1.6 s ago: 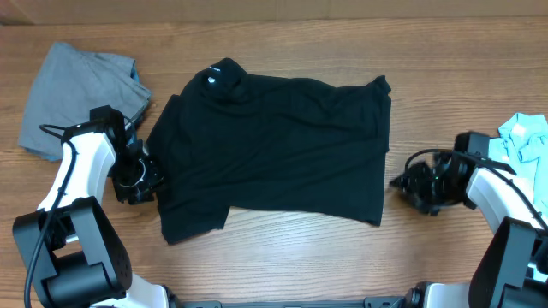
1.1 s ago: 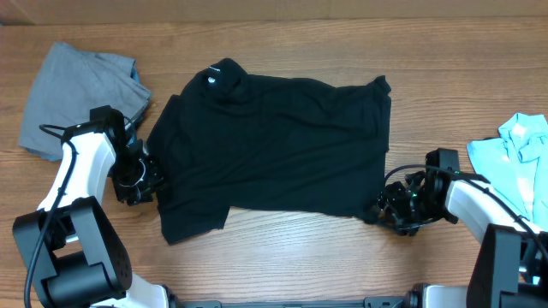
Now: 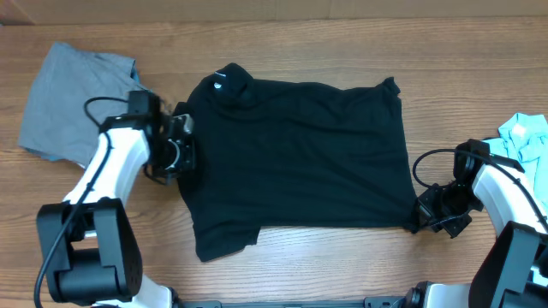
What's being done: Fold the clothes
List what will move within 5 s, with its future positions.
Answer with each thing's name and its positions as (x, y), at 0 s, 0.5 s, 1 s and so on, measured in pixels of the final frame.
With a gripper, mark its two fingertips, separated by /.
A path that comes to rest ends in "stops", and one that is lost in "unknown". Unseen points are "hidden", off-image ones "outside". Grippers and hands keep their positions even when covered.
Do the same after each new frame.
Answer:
black T-shirt: (286, 157) (280, 167) stops
robot's left gripper: (197, 169)/(202, 168) (194, 191)/(194, 191) (143, 212)/(145, 210) (187, 151)/(187, 151) (211, 120)/(228, 121) (220, 107)/(220, 107) (217, 99)/(221, 99) (230, 115)/(231, 115) (218, 78)/(218, 78) (214, 82)/(214, 82) (211, 83)/(211, 83)
robot's right gripper: (425, 231)/(425, 231) (426, 231)/(426, 231) (418, 237)/(420, 239) (422, 208)/(439, 228) (412, 145)/(433, 163) (392, 120)/(403, 126) (380, 110)/(399, 120) (382, 117)/(386, 119) (396, 112)/(399, 114) (387, 105)/(398, 110) (378, 91)/(393, 96)

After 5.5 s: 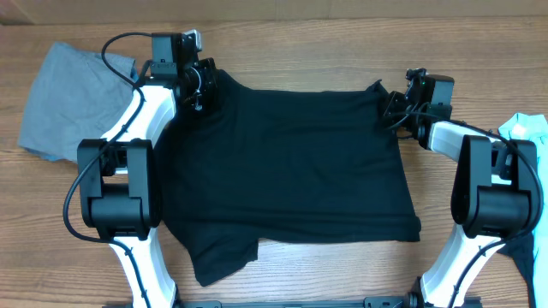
black T-shirt: (276, 169) (276, 169) (276, 169) (276, 169) (276, 169) (277, 168) (277, 168) (275, 179) (272, 180) (273, 179) (277, 173)
robot's left gripper: (216, 72)/(216, 72) (200, 70)/(203, 69) (192, 90)/(204, 86) (188, 134)/(203, 131) (188, 150)/(197, 148) (190, 143)/(200, 141) (189, 143)/(203, 140) (180, 149)/(196, 145) (185, 120)/(196, 119) (202, 120)/(207, 119) (225, 119)/(231, 120)
robot's right gripper: (384, 103)/(384, 103) (395, 99)/(403, 103) (409, 115)/(424, 126) (395, 164)/(411, 174) (395, 168)/(396, 169) (406, 162)/(427, 174) (409, 203)/(411, 204) (427, 231)/(443, 244) (419, 145)/(421, 147) (367, 130)/(367, 130) (373, 101)/(374, 103)

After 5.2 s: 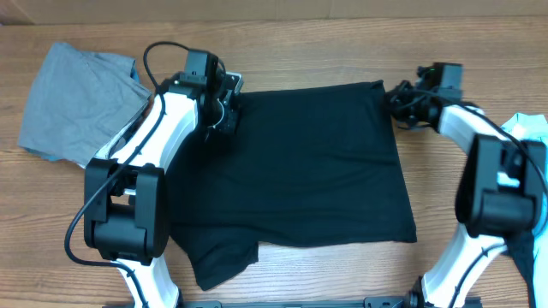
black T-shirt: (279, 171) (279, 171) (282, 167) (284, 163) (287, 161) (290, 163) (286, 160) (274, 152) (277, 153) (281, 154) (282, 157)
robot's left gripper: (233, 122)/(233, 122) (235, 119)/(235, 119) (234, 86)/(235, 86) (208, 74)/(230, 74) (196, 133)/(216, 131) (212, 190)/(212, 190) (197, 162)/(197, 162) (170, 150)/(180, 148) (179, 147)/(190, 145) (190, 169)/(200, 167) (203, 202)/(203, 202)
robot's right gripper: (384, 101)/(386, 104) (403, 107)/(406, 109) (379, 161)/(382, 163) (391, 200)/(391, 200) (415, 203)/(419, 208) (414, 195)/(421, 202) (412, 198)/(419, 205) (397, 211)/(403, 217) (383, 224)/(383, 224) (404, 204)/(408, 211) (412, 183)/(420, 192)

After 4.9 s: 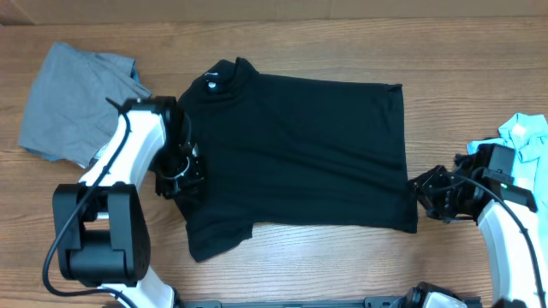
black T-shirt: (283, 154) (279, 165) (277, 171) stops
robot's left gripper: (199, 202)/(202, 201) (202, 226)/(203, 226) (188, 241)/(189, 241) (169, 205)/(174, 201) (178, 169)/(192, 165) (193, 164)/(202, 163) (199, 173)/(208, 171) stops
robot's right gripper: (410, 188)/(417, 196) (411, 187)/(419, 195) (411, 187)/(418, 195) (399, 216)/(403, 221) (412, 228)/(412, 228) (415, 177)/(420, 182) (390, 148)/(392, 150) (405, 120)/(409, 125) (402, 90)/(415, 98) (393, 96)/(405, 102) (394, 106)/(398, 108)

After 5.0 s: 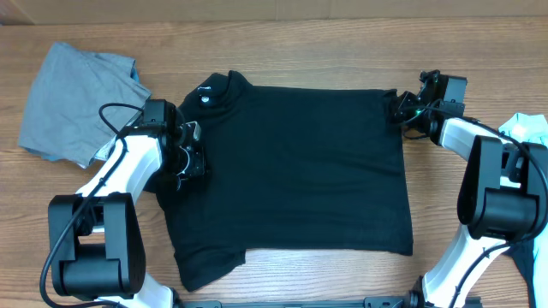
robot's left gripper: (198, 174)/(210, 172) (198, 174)/(210, 172) (198, 174)/(210, 172) (198, 174)/(210, 172) (198, 172)/(210, 170) (198, 172)/(210, 170) (198, 172)/(211, 170) (198, 172)/(211, 170) (198, 172)/(211, 170) (198, 172)/(211, 169) (198, 159)/(214, 156)
robot's right gripper: (394, 106)/(397, 108) (389, 107)/(391, 107) (396, 92)/(397, 92) (411, 93)/(413, 94) (389, 102)/(402, 108) (387, 106)/(387, 106) (394, 101)/(398, 103) (379, 102)/(384, 104) (395, 97)/(397, 98) (403, 96)/(407, 98) (395, 106)/(396, 106)

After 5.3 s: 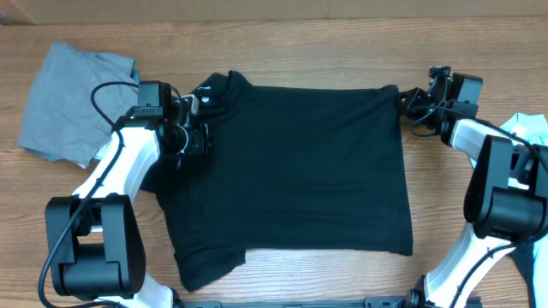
robot's left gripper: (195, 145)/(213, 142) (189, 130)/(211, 127) (194, 125)/(204, 123) (184, 121)/(194, 119) (179, 106)/(194, 102) (195, 112)/(210, 110) (201, 118)/(215, 117) (198, 114)/(213, 113) (195, 94)/(209, 92) (223, 104)/(227, 104) (212, 81)/(215, 81)
robot's right gripper: (400, 99)/(400, 100) (399, 105)/(409, 112) (400, 148)/(406, 154) (397, 173)/(398, 173) (415, 169)/(418, 172) (395, 162)/(401, 166) (395, 164)/(395, 164) (414, 169)/(414, 169) (412, 161)/(416, 165) (380, 184)/(382, 186) (373, 198)/(376, 200)

